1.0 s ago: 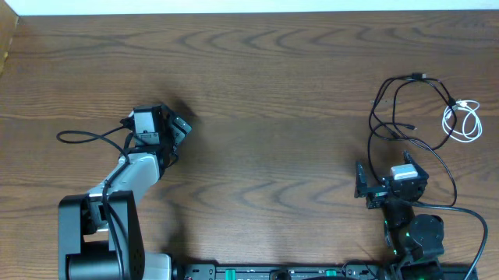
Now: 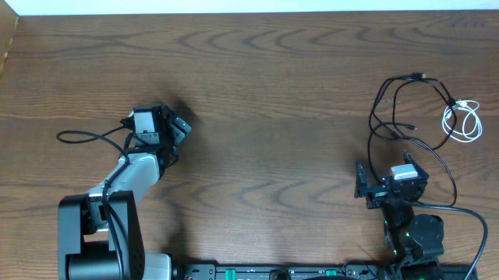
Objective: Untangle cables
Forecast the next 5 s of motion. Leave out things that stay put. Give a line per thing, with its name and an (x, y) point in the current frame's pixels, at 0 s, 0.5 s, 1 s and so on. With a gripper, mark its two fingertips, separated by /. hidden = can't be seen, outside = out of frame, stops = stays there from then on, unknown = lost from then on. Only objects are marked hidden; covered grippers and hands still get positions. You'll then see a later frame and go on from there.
robot's left gripper: (158, 143)/(181, 119) (158, 143)/(181, 120) (157, 141)/(180, 118) (157, 148)/(180, 124) (129, 151)/(161, 132) (139, 168)/(171, 153) (126, 168)/(162, 154) (129, 164)/(167, 153) stops

